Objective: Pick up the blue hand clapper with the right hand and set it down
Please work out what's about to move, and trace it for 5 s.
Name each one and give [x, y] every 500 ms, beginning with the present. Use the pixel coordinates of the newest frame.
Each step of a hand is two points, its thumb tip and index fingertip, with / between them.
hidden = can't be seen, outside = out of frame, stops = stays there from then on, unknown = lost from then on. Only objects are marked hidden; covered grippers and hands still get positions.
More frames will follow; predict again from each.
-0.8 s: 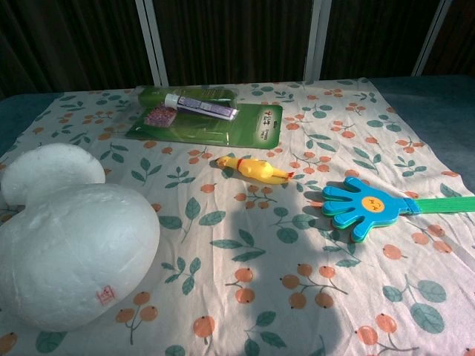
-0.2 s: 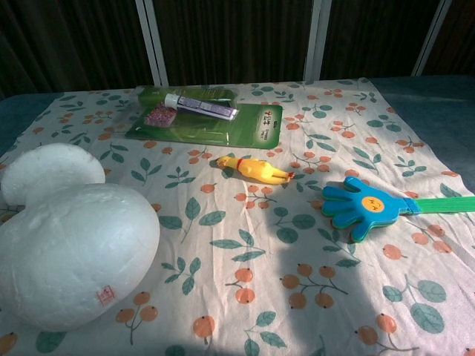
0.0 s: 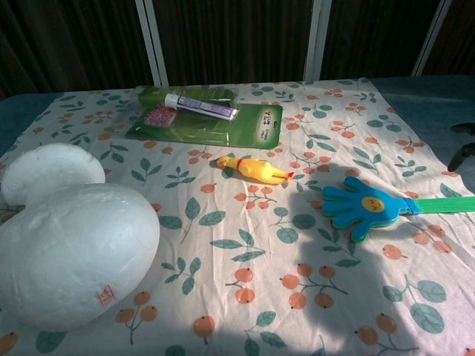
blue hand clapper with green handle: [390, 207] [390, 207] [390, 207] [384, 202] [376, 194] [368, 181] [372, 129] [397, 62] [383, 111] [427, 31] [377, 113]
right robot hand: [474, 196]/[450, 170] [447, 211]/[430, 188] [430, 218]/[420, 198] [423, 209]/[415, 191] [416, 201]/[409, 183] [409, 191]/[402, 175] [412, 148]/[405, 134] [437, 102]/[430, 82] [423, 133]/[415, 115] [458, 78]/[451, 57] [420, 133]/[413, 114]

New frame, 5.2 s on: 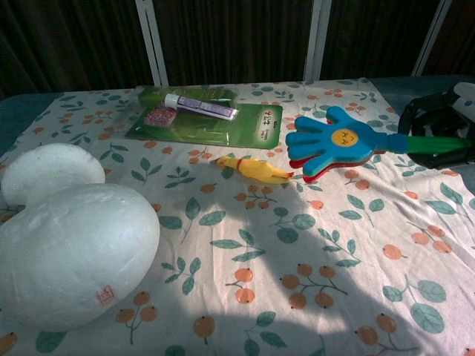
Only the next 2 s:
blue hand clapper with green handle: [365, 144] [380, 111] [364, 171] [367, 207] [372, 216]
right robot hand: [410, 154]/[402, 136] [422, 133]/[413, 113] [407, 180]/[398, 162] [410, 208]/[396, 179] outside

